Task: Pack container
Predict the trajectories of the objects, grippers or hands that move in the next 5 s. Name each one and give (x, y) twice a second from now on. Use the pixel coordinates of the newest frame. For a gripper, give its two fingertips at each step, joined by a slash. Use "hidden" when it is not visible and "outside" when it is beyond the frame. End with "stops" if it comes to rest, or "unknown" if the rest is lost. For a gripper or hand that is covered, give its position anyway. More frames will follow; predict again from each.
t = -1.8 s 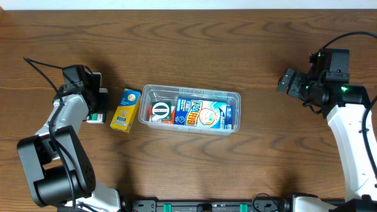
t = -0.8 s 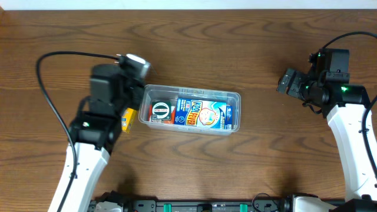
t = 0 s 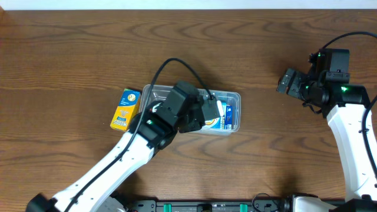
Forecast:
white and green box: (197, 112) (200, 112) (202, 112) (204, 112) (203, 112) (203, 112) (203, 112) (207, 112) stops
robot's left gripper: (200, 98)/(203, 113) (207, 91)/(210, 110) (201, 84)/(213, 107) (202, 84)/(205, 88) (176, 80)/(190, 87) (105, 95)/(129, 93) (106, 108)/(134, 106) (116, 109)/(142, 109) (105, 111)/(132, 111) (114, 113)/(138, 117) (119, 110)/(132, 112)

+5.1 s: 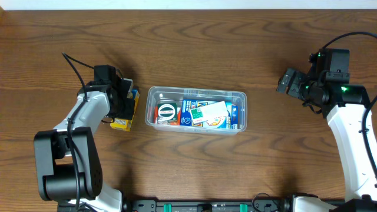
yellow and blue box: (125, 109) (119, 93) (159, 98) (198, 106) (202, 112) (204, 117) (204, 117) (204, 117) (204, 117) (208, 119) (213, 121)
robot's left gripper: (119, 110)/(131, 112) (110, 92)/(123, 95) (155, 84)/(165, 93) (199, 103)/(203, 121) (205, 101)/(208, 124) (199, 99)/(203, 121) (187, 88)/(197, 107) (173, 97)/(179, 102) (165, 103)/(169, 105) (180, 109)/(184, 111) (188, 113)/(192, 116)

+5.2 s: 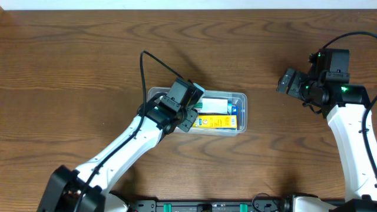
robot's left gripper: (183, 108)/(192, 114) (129, 79)/(164, 89) (85, 103)/(126, 105) (86, 109)/(126, 116) (75, 114)/(113, 112) (87, 129)/(119, 124) stops
robot's right gripper: (281, 80)/(309, 91) (281, 80)/(309, 91) (281, 80)/(309, 91) (281, 80)/(309, 91) (281, 80)/(309, 91) (281, 80)/(309, 91) (281, 80)/(309, 91) (281, 80)/(309, 91) (287, 87)/(317, 98) (283, 122)/(312, 128) (278, 128)/(308, 131)

